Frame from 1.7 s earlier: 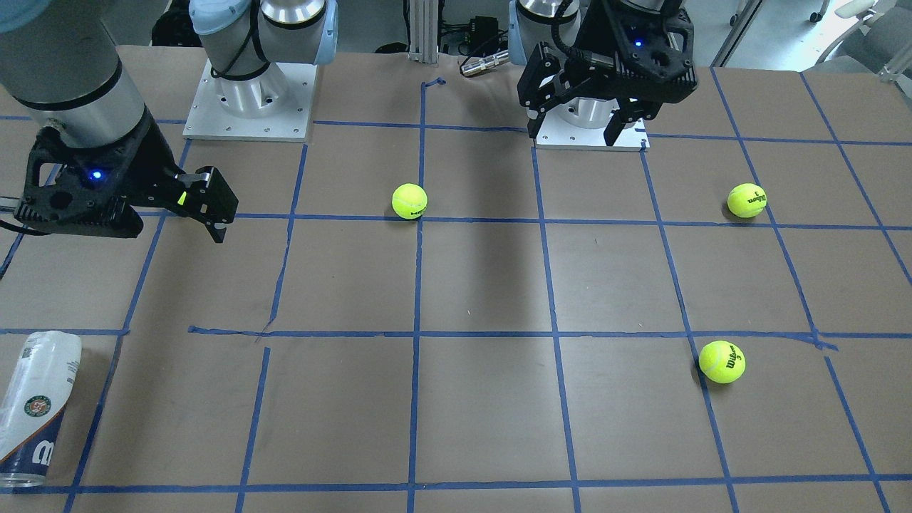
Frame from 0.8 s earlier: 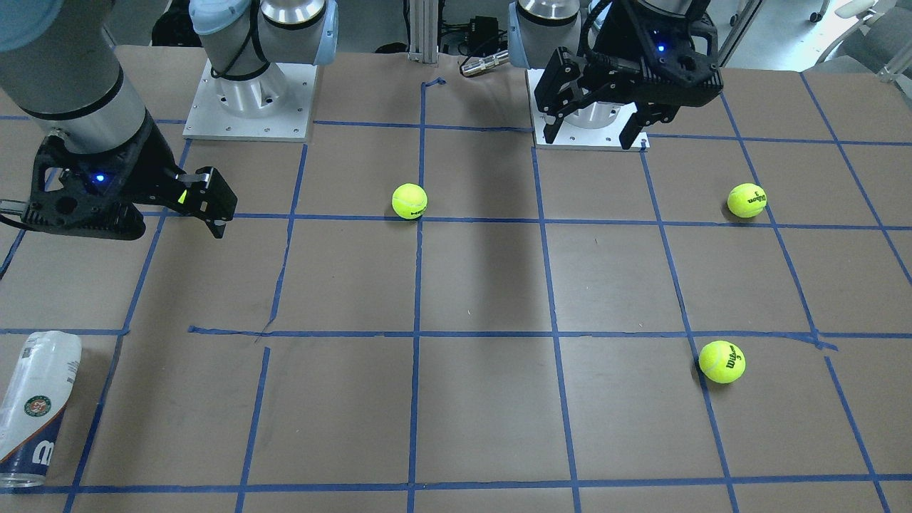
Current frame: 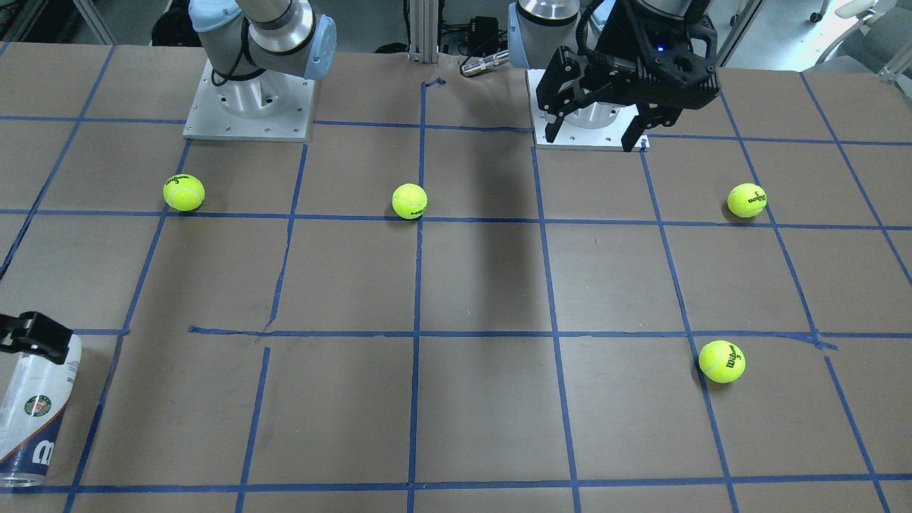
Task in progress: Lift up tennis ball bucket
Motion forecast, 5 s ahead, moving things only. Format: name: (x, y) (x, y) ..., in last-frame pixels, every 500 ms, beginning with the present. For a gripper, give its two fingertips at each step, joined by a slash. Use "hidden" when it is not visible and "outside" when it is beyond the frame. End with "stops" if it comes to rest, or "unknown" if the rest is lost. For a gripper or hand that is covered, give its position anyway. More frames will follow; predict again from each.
white and blue tennis ball can: (34, 409) (34, 409) (34, 409) (34, 409) (30, 408) (24, 408) (48, 407) (103, 406) (207, 403) (306, 394) (383, 367)
robot's left gripper: (622, 149)/(552, 142) (644, 151)/(571, 145) (646, 147)/(574, 141) (647, 146)/(575, 141) (647, 146)/(575, 141) (648, 146)/(575, 141) (648, 146)/(575, 141) (648, 147)/(575, 141) (649, 148)/(577, 142) (655, 158)/(582, 151) (658, 171)/(585, 163)
robot's right gripper: (62, 357)/outside (6, 437)/outside (23, 461)/outside (39, 464)/outside (42, 470)/outside (38, 471)/outside (28, 476)/outside (159, 460)/(92, 497) (290, 431)/(247, 480) (385, 402)/(367, 452) (462, 358)/(456, 404)

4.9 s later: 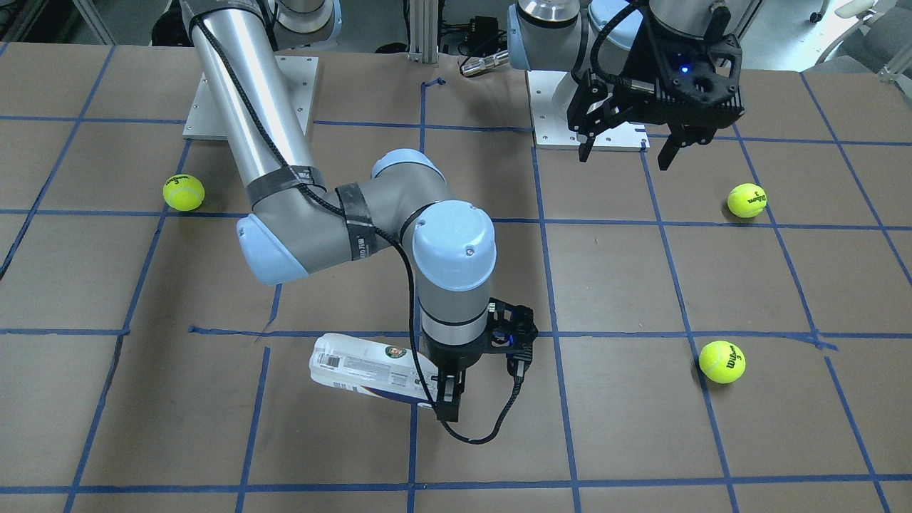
white and blue tennis ball can: (376, 370) (414, 351) (441, 338) stops
robot's left gripper: (657, 167)/(584, 159) (658, 176)/(584, 168) (655, 180)/(582, 172) (653, 181)/(580, 171) (644, 186)/(573, 175) (646, 195)/(577, 185) (628, 248)/(565, 237) (571, 310)/(518, 295) (548, 343)/(506, 328) (530, 352)/(497, 341) (509, 346)/(484, 338)
robot's right gripper: (453, 365)/(446, 412) (489, 340)/(485, 383) (516, 324)/(516, 364) (519, 322)/(521, 360) (508, 323)/(506, 368) (483, 338)/(472, 391) (377, 361)/(339, 421) (276, 294)/(208, 349) (219, 241)/(130, 281) (213, 210)/(120, 238) (224, 198)/(136, 218)

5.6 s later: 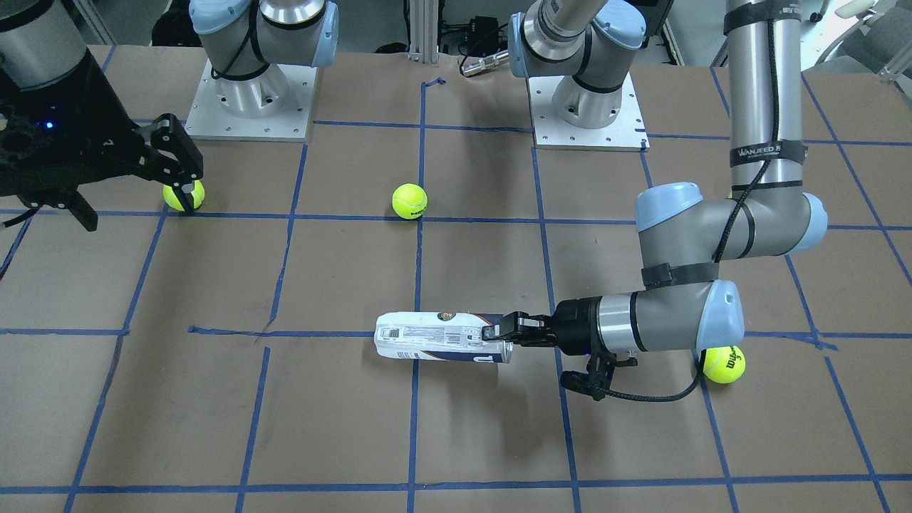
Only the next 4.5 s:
white and blue tennis ball can: (443, 338) (451, 330) (469, 341) (492, 365) (514, 388) stops
robot's left gripper: (485, 335)/(481, 333) (466, 315)/(463, 315) (486, 324)/(482, 323) (510, 344)/(506, 343) (500, 359)/(496, 358) (496, 361)/(492, 360) (515, 367)/(467, 357) (548, 292)/(474, 278) (567, 174)/(494, 162) (595, 164)/(523, 153)
robot's right gripper: (189, 208)/(100, 224) (174, 213)/(85, 228) (171, 215)/(81, 229) (173, 214)/(84, 229) (174, 215)/(85, 230) (175, 217)/(86, 232) (170, 209)/(79, 220) (162, 191)/(72, 192) (165, 182)/(77, 180) (167, 183)/(79, 181)

